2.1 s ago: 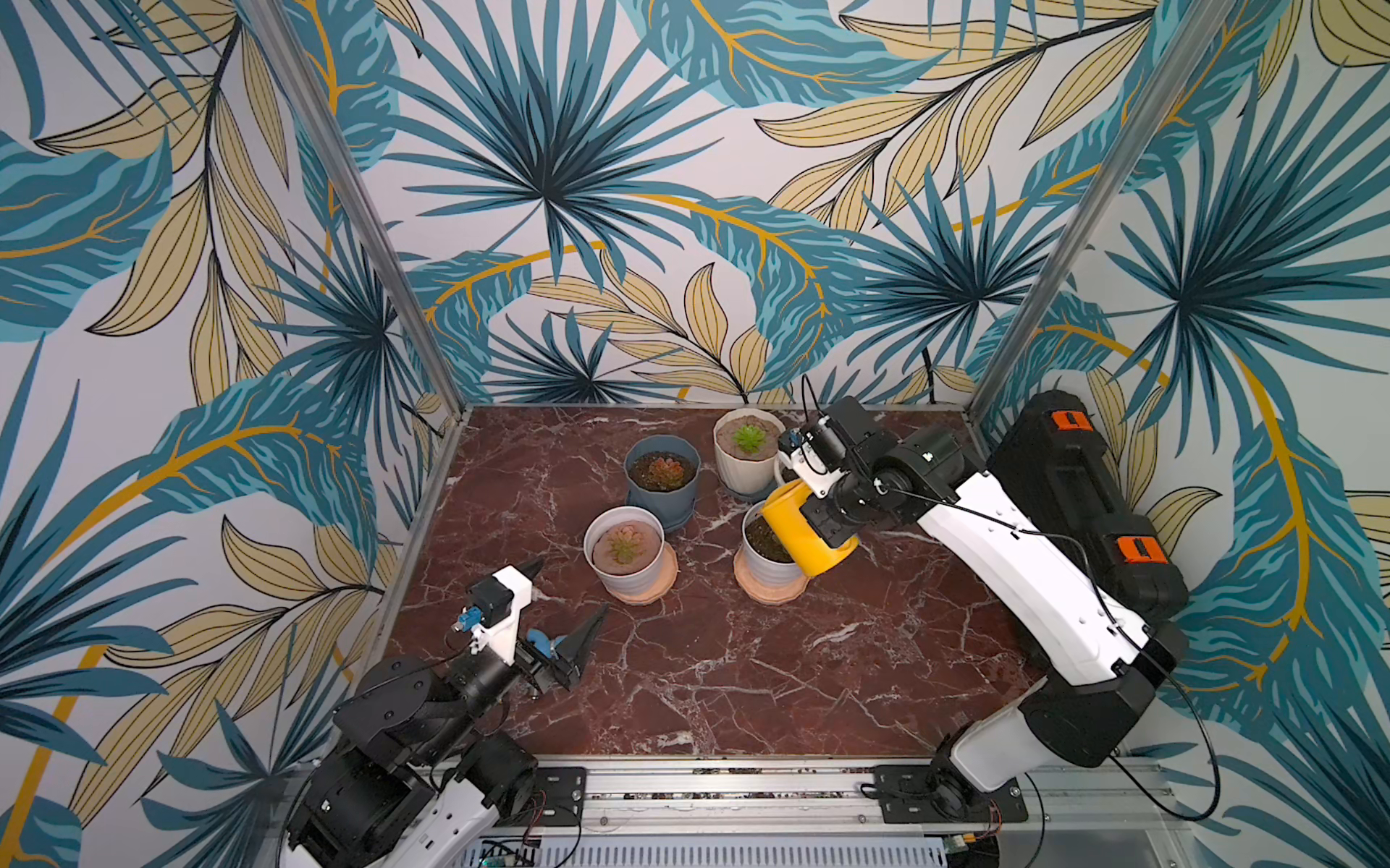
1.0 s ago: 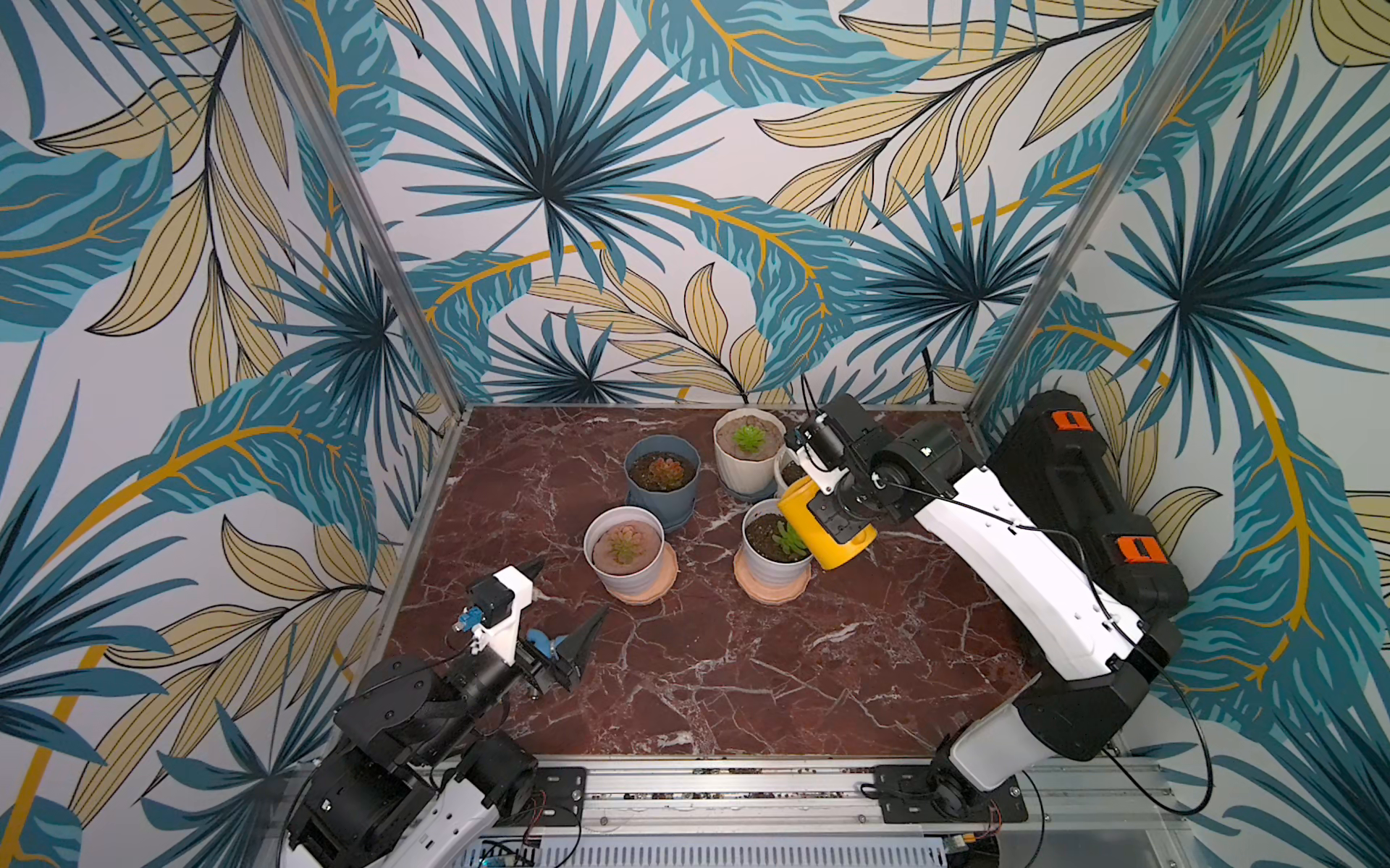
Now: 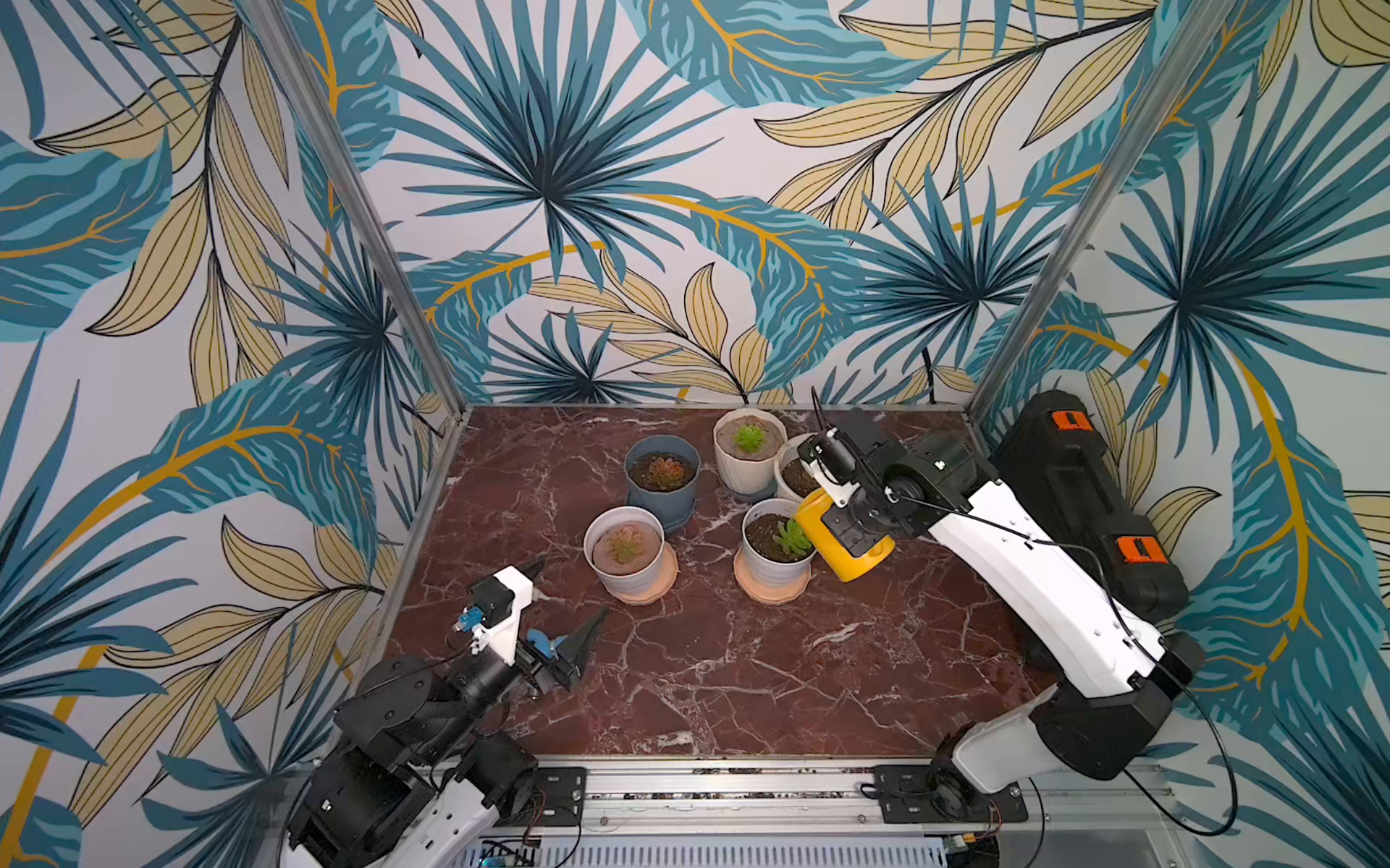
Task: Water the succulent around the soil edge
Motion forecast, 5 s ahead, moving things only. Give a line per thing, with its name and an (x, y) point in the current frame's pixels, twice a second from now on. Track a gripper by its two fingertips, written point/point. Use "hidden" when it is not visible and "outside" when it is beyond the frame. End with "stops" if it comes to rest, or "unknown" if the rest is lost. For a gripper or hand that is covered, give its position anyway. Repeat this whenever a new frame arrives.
yellow watering can: (841, 534) (850, 544) (852, 552) (853, 559) (847, 562) (838, 568) (825, 569) (804, 559) (798, 539) (797, 511) (785, 481)
robot's right gripper: (851, 523)/(858, 517) (861, 537)/(868, 531) (864, 542)/(871, 536) (863, 549)/(870, 543) (858, 554)/(865, 548) (850, 559)/(857, 553) (838, 558)/(845, 552) (815, 553)/(822, 546) (829, 551)/(837, 546) (811, 500)/(819, 495) (789, 439)/(796, 433)

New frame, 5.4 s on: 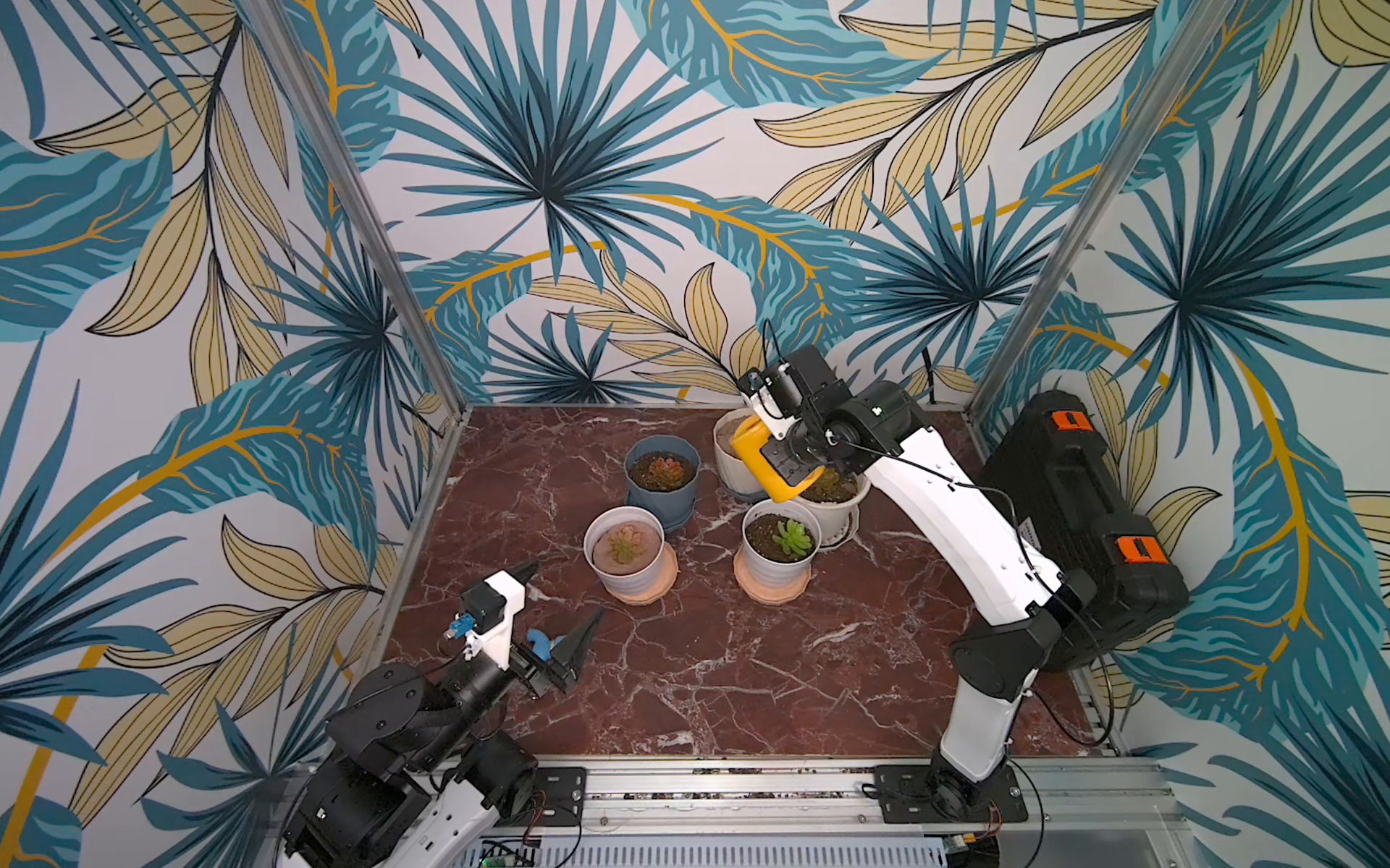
yellow watering can: (775, 458) (770, 461) (764, 462) (755, 460) (756, 458) (751, 453) (749, 449) (751, 443) (754, 437) (758, 431) (771, 428)
robot's right gripper: (785, 449)/(792, 443) (778, 451)/(784, 446) (771, 454)/(777, 449) (763, 452)/(769, 447) (762, 448)/(768, 443) (757, 443)/(763, 438) (758, 439)/(764, 433) (760, 433)/(766, 428) (768, 424)/(774, 419) (765, 420)/(771, 415) (777, 414)/(783, 409)

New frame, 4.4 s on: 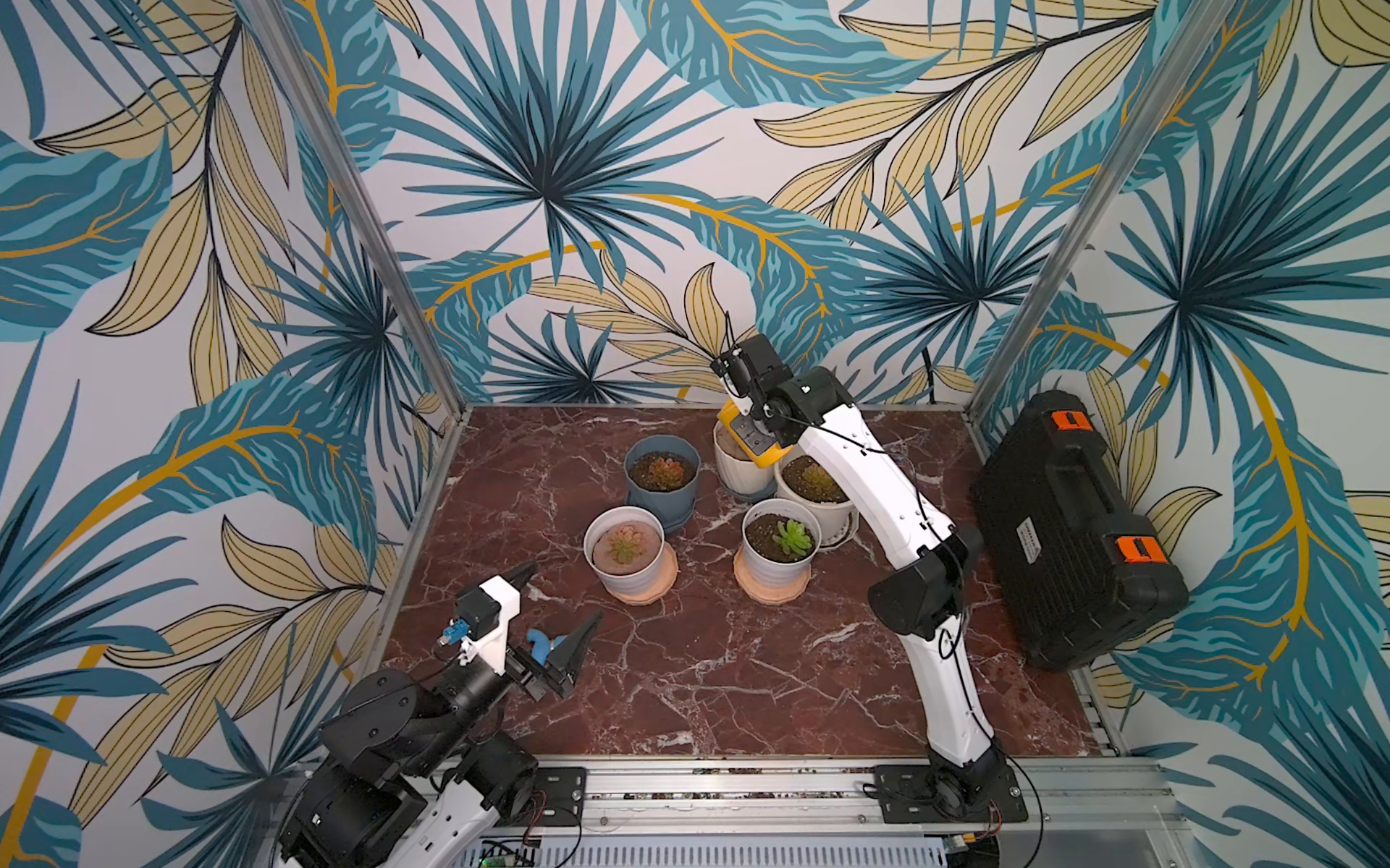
yellow watering can: (756, 432) (767, 427) (788, 430) (795, 427) (797, 436) (803, 446) (807, 453) (804, 461) (798, 462) (790, 461) (781, 457)
robot's right gripper: (763, 421)/(769, 416) (773, 415)/(779, 410) (794, 417)/(800, 412) (802, 416)/(809, 411) (809, 426)/(815, 421) (814, 438)/(820, 433) (816, 442)/(823, 437) (814, 453)/(820, 448) (808, 454)/(814, 449) (796, 455)/(802, 449) (786, 444)/(792, 438)

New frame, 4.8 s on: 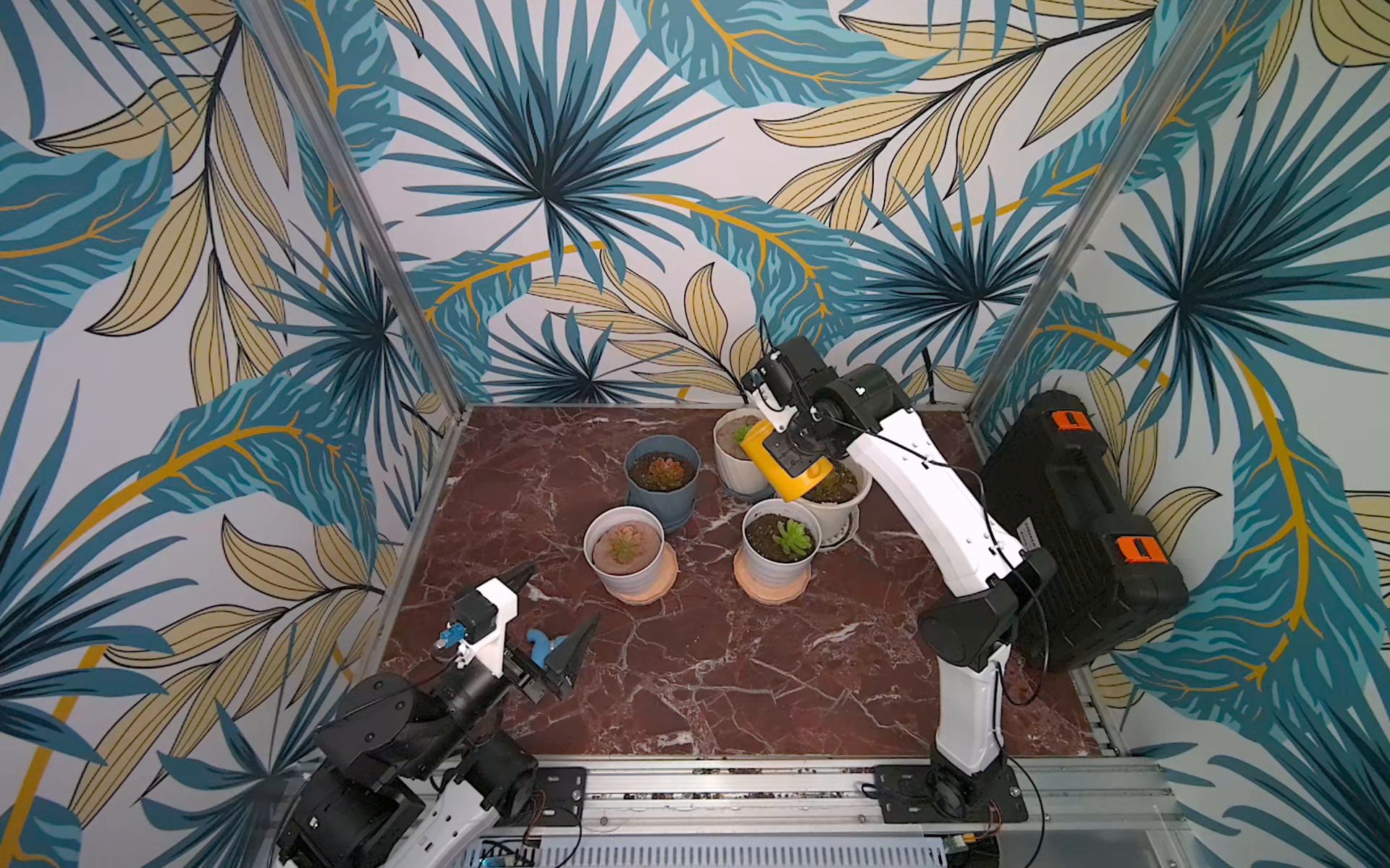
yellow watering can: (784, 458) (777, 456) (767, 451) (757, 449) (749, 445) (751, 436) (751, 432) (764, 427) (771, 430) (785, 424) (814, 434)
robot's right gripper: (792, 448)/(798, 442) (781, 448)/(788, 442) (775, 441)/(781, 436) (763, 443)/(769, 438) (756, 433)/(762, 428) (762, 424)/(768, 418) (760, 419)/(766, 413) (773, 414)/(778, 409) (777, 415)/(782, 409) (786, 416)/(792, 411) (839, 441)/(848, 437)

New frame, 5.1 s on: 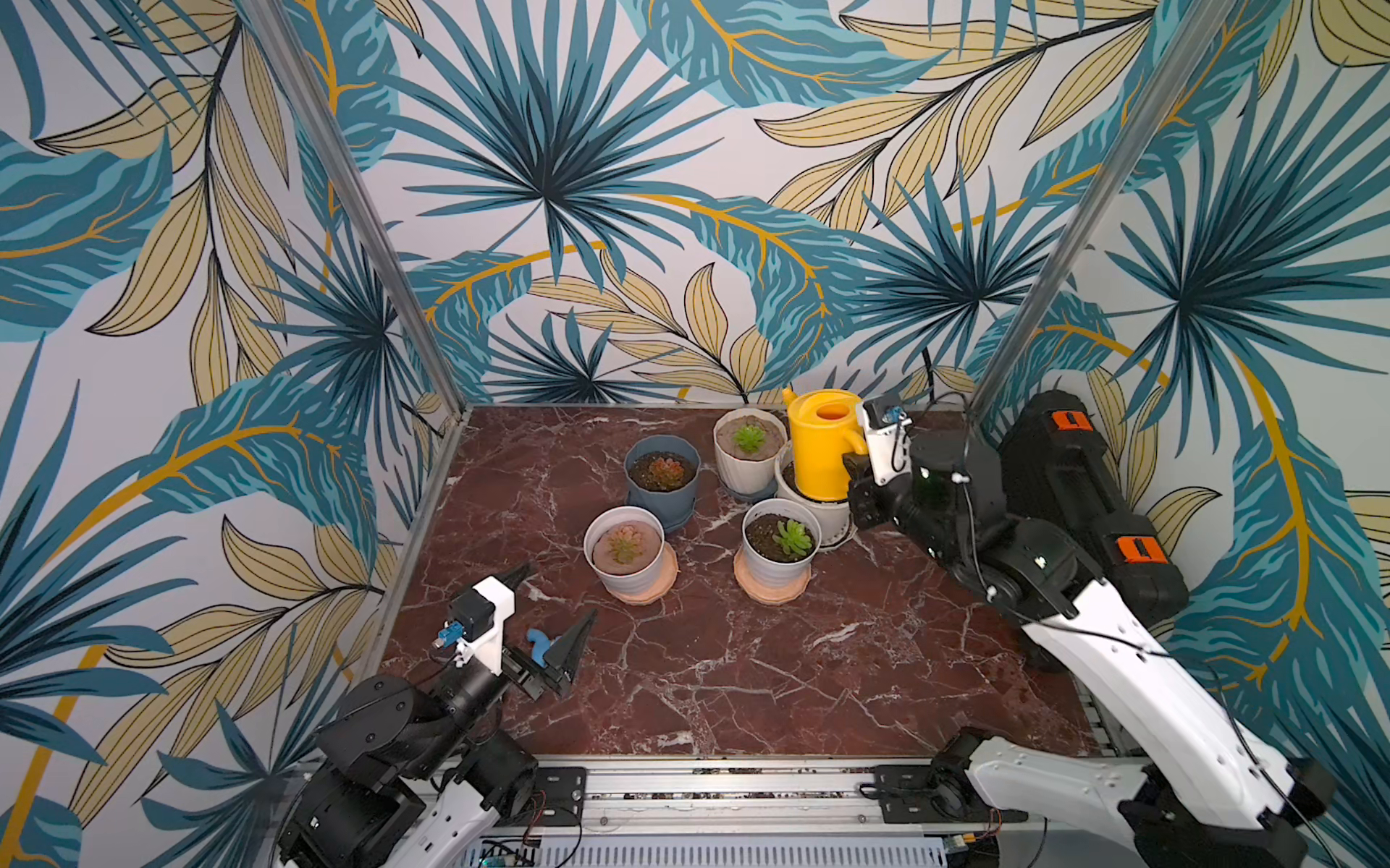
yellow watering can: (825, 441) (755, 555) (719, 599) (705, 599) (697, 595) (697, 595) (697, 595) (697, 593) (701, 589) (689, 568) (703, 553)
robot's left gripper: (535, 565)/(596, 609) (519, 556)/(585, 585) (536, 554)/(598, 564) (543, 558)/(602, 566) (565, 572)/(620, 586) (633, 600)/(687, 627) (666, 626)/(721, 651) (667, 625)/(716, 634) (688, 630)/(697, 631) (674, 612)/(684, 615) (693, 595)/(701, 602)
robot's right gripper: (847, 458)/(856, 455) (774, 593)/(780, 588) (737, 623)/(744, 619) (709, 627)/(728, 620) (690, 639)/(727, 623) (775, 573)/(838, 554) (862, 573)/(931, 571) (851, 576)/(919, 571) (844, 579)/(911, 572) (820, 580)/(886, 564) (782, 515)/(844, 495)

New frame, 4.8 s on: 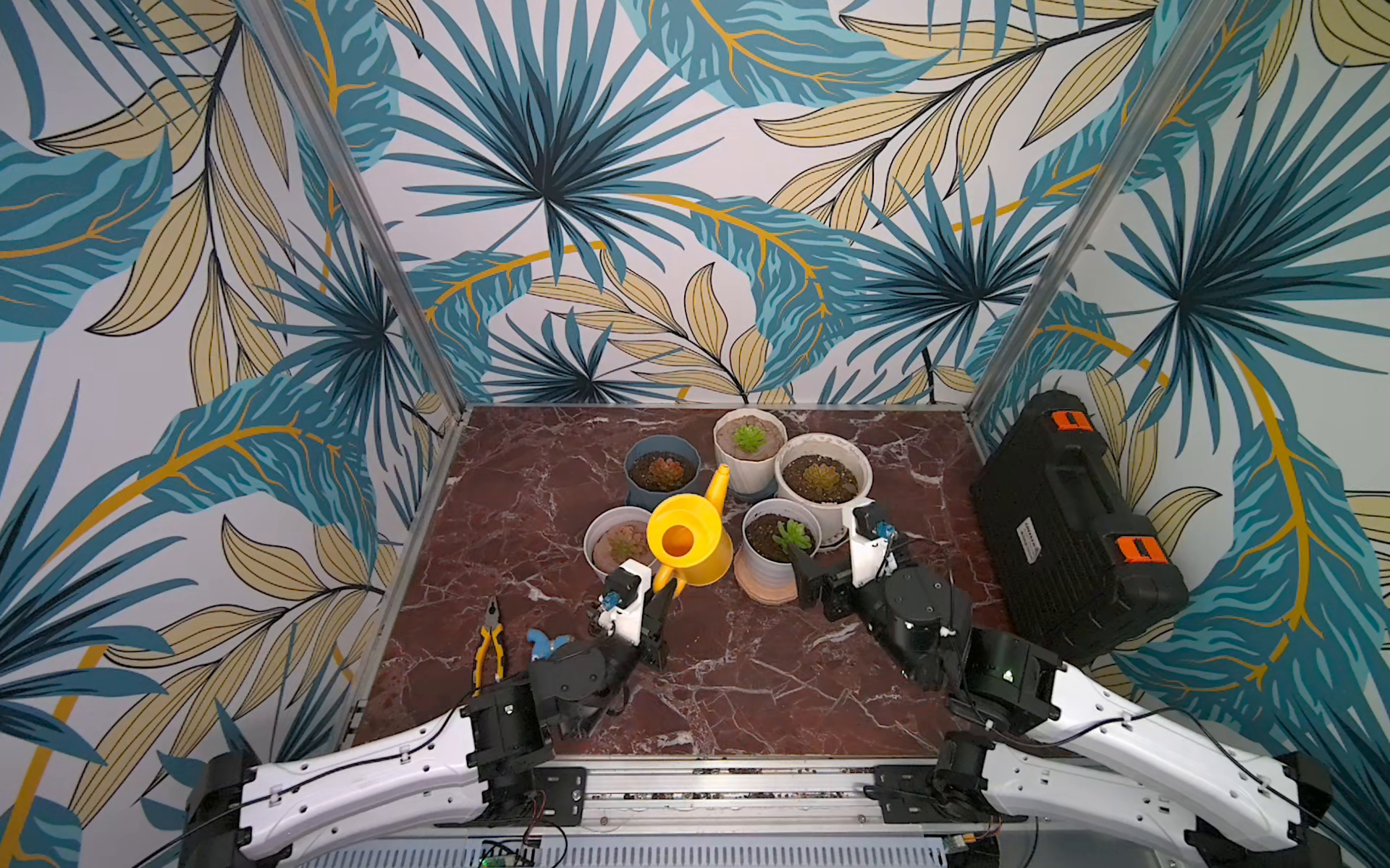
yellow watering can: (691, 538) (722, 575) (735, 599) (709, 588) (651, 574) (605, 570) (611, 576) (619, 580) (630, 573) (632, 562) (625, 553)
robot's left gripper: (666, 578)/(676, 583) (709, 606)/(717, 615) (706, 603)/(713, 612) (703, 600)/(710, 610) (615, 573)/(625, 579) (577, 581)/(588, 585) (599, 584)/(609, 589) (602, 576)/(612, 580) (611, 565)/(622, 569) (610, 545)/(621, 549) (606, 539)/(616, 542)
robot's right gripper: (790, 546)/(854, 525) (776, 521)/(836, 504) (771, 555)/(827, 547) (801, 530)/(862, 514) (784, 573)/(837, 531) (766, 592)/(811, 542) (756, 599)/(799, 548) stops

